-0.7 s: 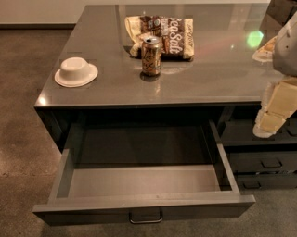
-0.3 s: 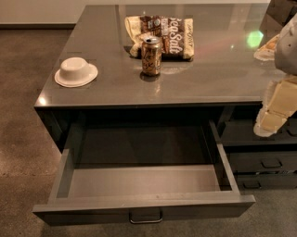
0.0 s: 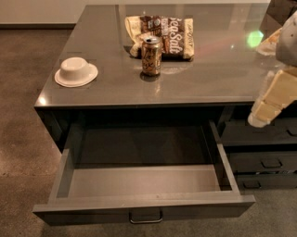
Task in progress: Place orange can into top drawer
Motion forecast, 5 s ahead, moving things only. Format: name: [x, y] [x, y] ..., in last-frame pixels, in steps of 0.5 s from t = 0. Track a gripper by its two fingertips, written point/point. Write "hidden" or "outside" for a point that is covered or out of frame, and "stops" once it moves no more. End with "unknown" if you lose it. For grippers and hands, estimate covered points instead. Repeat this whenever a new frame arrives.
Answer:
robot gripper: [254, 122]/[258, 50] [224, 93]/[245, 40] [187, 64]/[219, 28] [159, 44]/[197, 19] [153, 40]/[194, 19] [147, 36]/[187, 20] [142, 37]/[178, 22] [137, 41]/[170, 25] [129, 45]/[163, 26] [124, 47]/[157, 28] [128, 47]/[152, 32]

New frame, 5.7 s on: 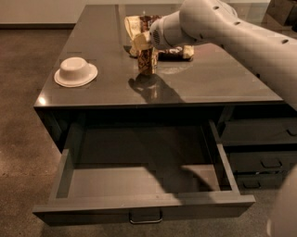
orange can: [148, 56] [153, 67] [157, 78] [162, 91] [165, 105] [168, 119] [166, 127] [160, 131] [155, 138] [152, 145] [150, 148]
robot gripper: [134, 46]/[146, 37] [139, 57]/[151, 47] [144, 67]/[156, 58] [149, 80]/[160, 69] [153, 97]/[162, 84] [156, 114]/[165, 100] [153, 123]/[162, 108] [148, 126]/[157, 113] [143, 133]/[152, 121] [140, 139]/[148, 129] [138, 142]/[147, 132]

